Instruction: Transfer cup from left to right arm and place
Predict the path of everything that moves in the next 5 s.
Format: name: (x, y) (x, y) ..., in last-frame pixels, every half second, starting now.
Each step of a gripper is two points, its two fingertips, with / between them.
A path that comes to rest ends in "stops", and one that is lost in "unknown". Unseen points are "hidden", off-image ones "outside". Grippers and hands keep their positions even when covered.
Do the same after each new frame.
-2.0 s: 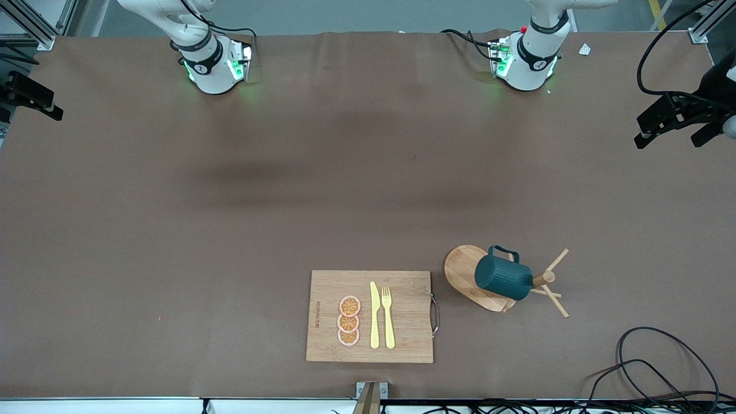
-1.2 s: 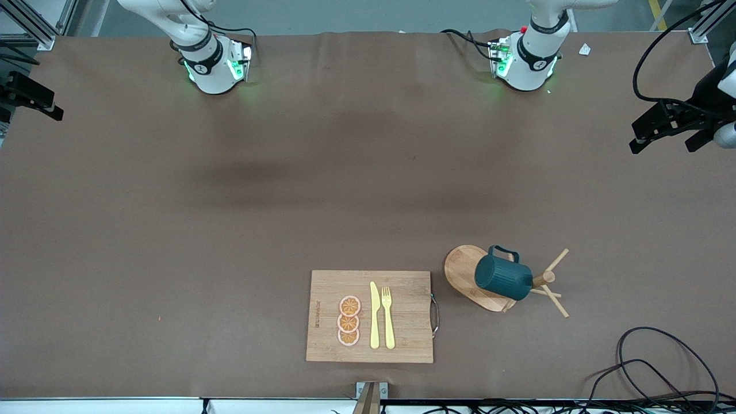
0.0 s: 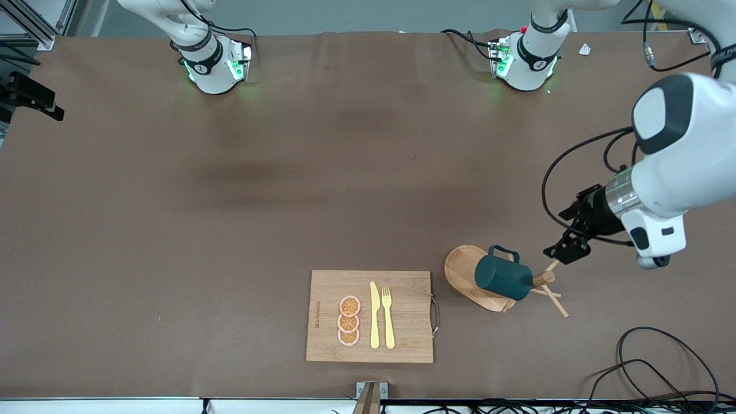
dark teal cup: (504, 275) (504, 275) (504, 275) (504, 275) (504, 275) (503, 275) (498, 277) (468, 266) (418, 236) (367, 205) (344, 195)
robot's left gripper: (547, 254)/(560, 220) (522, 287)/(524, 250) (512, 297)/(513, 259) (506, 299)/(506, 262) (496, 299)/(497, 263) (491, 298)/(493, 267) (488, 300)/(490, 268) (459, 286)/(463, 254) (395, 246)/(410, 220) (340, 206)/(366, 190) (310, 190)/(340, 183)
robot's right gripper: (12, 118)/(61, 116) (13, 117)/(63, 116) (14, 117)/(63, 116) (14, 117)/(63, 116) (14, 117)/(63, 116) (15, 117)/(63, 116) (15, 117)/(63, 116) (15, 117)/(63, 116) (15, 117)/(63, 116) (15, 118)/(63, 117) (25, 133)/(71, 133)

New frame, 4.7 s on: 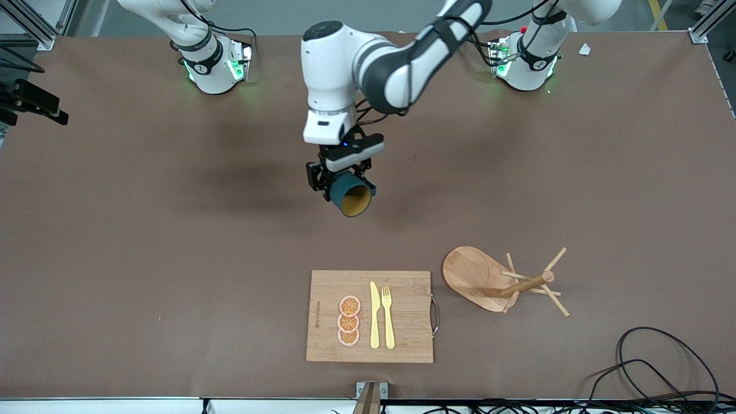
dark teal cup: (350, 194) (341, 196) (332, 197) (327, 198) (328, 195) stops
robot's left gripper: (327, 198)/(356, 186) (305, 191)/(335, 186) (301, 198)/(329, 198) (315, 206)/(341, 206) (315, 202)/(340, 203) (314, 200)/(340, 199) (314, 193)/(343, 191) (308, 174)/(337, 169) (308, 156)/(340, 149) (334, 151)/(370, 144) (399, 178)/(442, 175)
robot's right gripper: (18, 121)/(66, 121) (28, 141)/(74, 141) (36, 167)/(76, 170) (33, 171)/(74, 174) (62, 186)/(101, 187) (94, 190)/(132, 193) (125, 193)/(161, 200) (161, 191)/(195, 203) (201, 186)/(230, 205) (195, 188)/(221, 211) (237, 177)/(250, 209)

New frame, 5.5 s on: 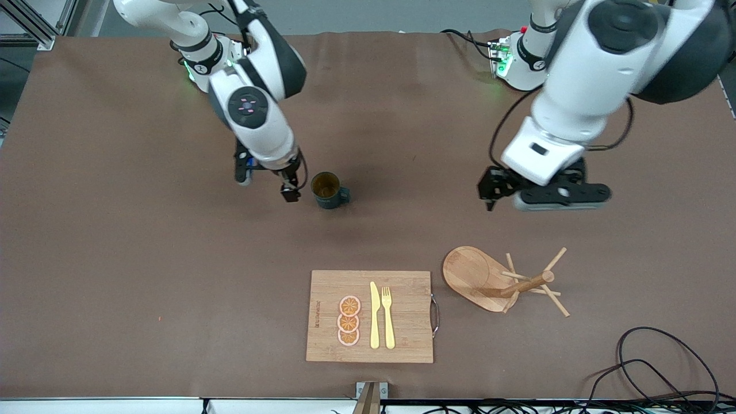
dark teal cup: (329, 191) (329, 191) (329, 191) (331, 190) (321, 194) (284, 193) (233, 197) (179, 204) (150, 209) (154, 212) (159, 215)
robot's left gripper: (493, 208)/(540, 207) (562, 217)/(609, 216) (571, 191)/(620, 193) (604, 186)/(652, 186) (607, 185)/(655, 185) (630, 176)/(681, 174) (633, 177)/(683, 174) (628, 177)/(677, 175) (617, 176)/(666, 175) (619, 175)/(668, 174) (601, 171)/(649, 171)
robot's right gripper: (297, 162)/(298, 194) (323, 161)/(320, 190) (331, 161)/(329, 185) (330, 173)/(330, 177) (317, 180)/(318, 181) (275, 185)/(276, 187) (206, 193)/(208, 193) (148, 211)/(150, 210) (128, 225)/(129, 223) (138, 228)/(139, 226) (147, 226)/(148, 225)

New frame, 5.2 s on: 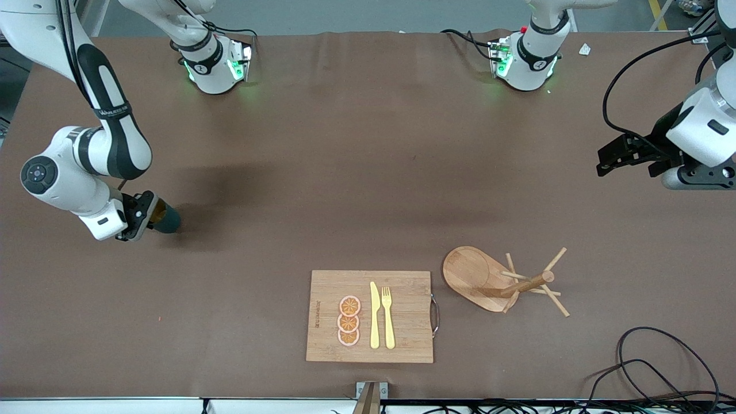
robot's right gripper: (148, 227)/(149, 225) (151, 228)/(152, 225) (144, 236)/(154, 212) (116, 227)/(135, 198) (83, 201)/(116, 180) (63, 175)/(103, 164) (46, 147)/(90, 142) (48, 133)/(94, 131) (28, 126)/(77, 125) (31, 117)/(79, 116) (24, 115)/(73, 114)

